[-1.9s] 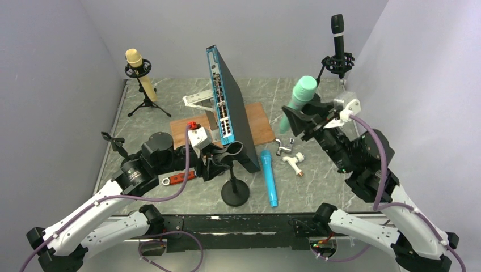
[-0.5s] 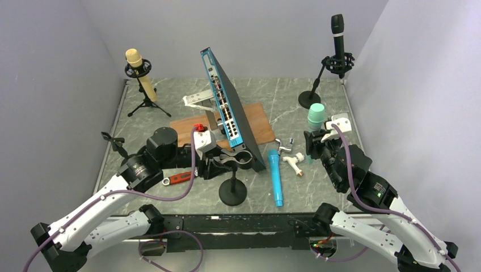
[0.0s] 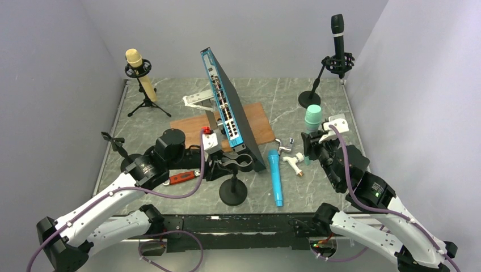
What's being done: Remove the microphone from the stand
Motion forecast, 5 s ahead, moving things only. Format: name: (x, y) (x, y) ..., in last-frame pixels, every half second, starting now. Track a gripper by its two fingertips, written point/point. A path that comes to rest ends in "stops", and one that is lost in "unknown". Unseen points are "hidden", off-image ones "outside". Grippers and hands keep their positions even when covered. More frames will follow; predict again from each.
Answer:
green microphone: (311, 131) (309, 133) (313, 140) (318, 149) (321, 156) (320, 157) stops
robot's left gripper: (230, 160)/(233, 172) (223, 190)/(223, 190) (222, 169)/(227, 184) (198, 133)/(215, 151) (181, 133)/(201, 146) (175, 130)/(196, 141) stops
robot's right gripper: (303, 132)/(312, 130) (301, 133)/(310, 131) (299, 135)/(308, 133) (316, 143)/(325, 143) (320, 155)/(328, 155) (315, 158)/(323, 158) (310, 157)/(325, 157) (311, 143)/(328, 144) (321, 91)/(341, 96) (332, 32)/(358, 38) (328, 43)/(347, 44)

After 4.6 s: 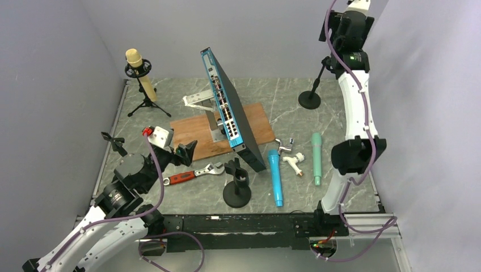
black microphone: hidden hidden hidden hidden (288, 66) (289, 88) (294, 118) (297, 124) (296, 125) (293, 125) (289, 126)
robot's right gripper: (330, 30)/(355, 35) (332, 42)/(345, 43) (336, 31)/(344, 31) (308, 5)/(319, 3) (289, 53)/(299, 51) (279, 99)/(286, 96) (293, 117)/(299, 114) (294, 123)/(300, 121) (292, 124)/(300, 120) (290, 110)/(301, 107) (294, 65)/(314, 64)

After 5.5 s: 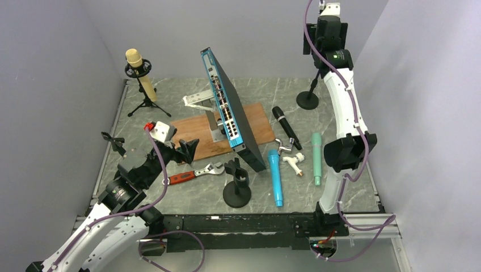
robot's left gripper: (177, 129)/(198, 138) (178, 129)/(199, 138) (178, 129)/(198, 138) (177, 129)/(198, 138) (177, 129)/(198, 138) (178, 129)/(198, 138) (178, 129)/(199, 138) (176, 129)/(197, 138) (169, 132)/(192, 137) (152, 122)/(178, 120) (121, 84)/(146, 76)
robot's right gripper: (312, 46)/(335, 46) (320, 56)/(341, 58) (321, 59)/(331, 60) (325, 57)/(334, 59) (320, 66)/(328, 68) (317, 71)/(326, 72) (313, 73)/(332, 76) (315, 64)/(339, 69) (285, 133)/(306, 138) (285, 147)/(304, 150) (284, 150)/(303, 152)

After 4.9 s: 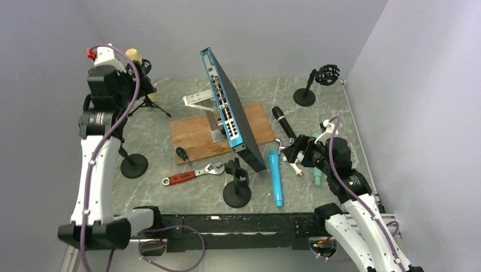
yellow microphone: (141, 74) (141, 74) (141, 74) (141, 73) (133, 51) (114, 43) (121, 55) (152, 81) (183, 104) (213, 121) (245, 123)
robot's left gripper: (122, 88)/(148, 79) (122, 56)/(144, 49) (125, 51)/(143, 46) (130, 55)/(142, 52) (121, 30)/(134, 27) (87, 9)/(104, 6) (96, 33)/(112, 27) (140, 70)/(151, 67) (166, 67)/(170, 70) (211, 89)/(211, 92) (226, 92)/(228, 96)
robot's right gripper: (284, 150)/(303, 152) (284, 150)/(304, 153) (285, 144)/(306, 147) (284, 143)/(305, 147) (283, 143)/(303, 147) (281, 143)/(301, 147) (283, 146)/(303, 150) (277, 145)/(294, 145) (247, 134)/(255, 120) (210, 143)/(214, 130) (224, 136)/(228, 130)

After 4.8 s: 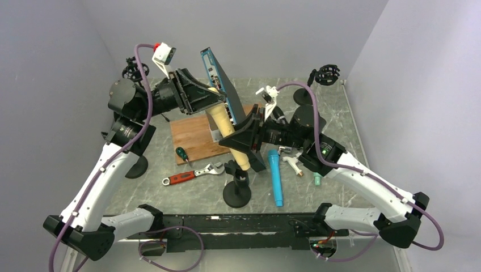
yellow microphone: (228, 128) (284, 111) (334, 96) hidden (331, 150) stops
robot's left gripper: (226, 94)/(225, 96) (201, 87)/(215, 94) (172, 90)/(196, 99) (145, 103)/(174, 107) (116, 112)/(148, 108) (114, 113)/(146, 108) (118, 113)/(149, 110) (116, 114)/(147, 110) (116, 114)/(147, 110) (117, 115)/(148, 110) (122, 108)/(154, 105)
robot's right gripper: (220, 140)/(222, 134) (259, 115)/(267, 112) (329, 112)/(339, 112) (329, 136)/(337, 135) (329, 156)/(336, 156) (326, 154)/(334, 154) (325, 153)/(333, 153) (323, 152)/(333, 152) (321, 150)/(335, 151) (321, 142)/(338, 145) (286, 130)/(307, 128)

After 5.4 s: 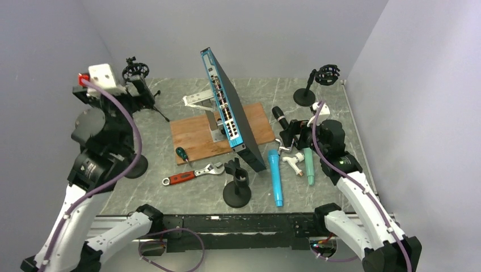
black tripod stand with shock mount: (143, 90) (143, 90) (143, 90) (143, 91) (141, 94) (140, 97) (140, 84) (139, 64) (155, 78) (158, 80) (164, 79)
robot's left gripper: (108, 81)/(142, 75) (99, 81)/(116, 64) (117, 83)/(120, 66) (137, 76)/(138, 66) (138, 83)/(140, 74) (138, 83)/(139, 75) (136, 61)/(136, 53) (131, 54)/(130, 48) (145, 68)/(142, 60) (148, 71)/(145, 62) (113, 65)/(129, 58)
robot's right gripper: (281, 133)/(301, 130) (278, 136)/(296, 130) (277, 136)/(296, 131) (277, 136)/(296, 131) (277, 137)/(295, 133) (276, 142)/(295, 138) (272, 111)/(290, 104) (198, 93)/(212, 77) (153, 76)/(164, 65) (150, 66)/(152, 64) (154, 64)/(155, 63)

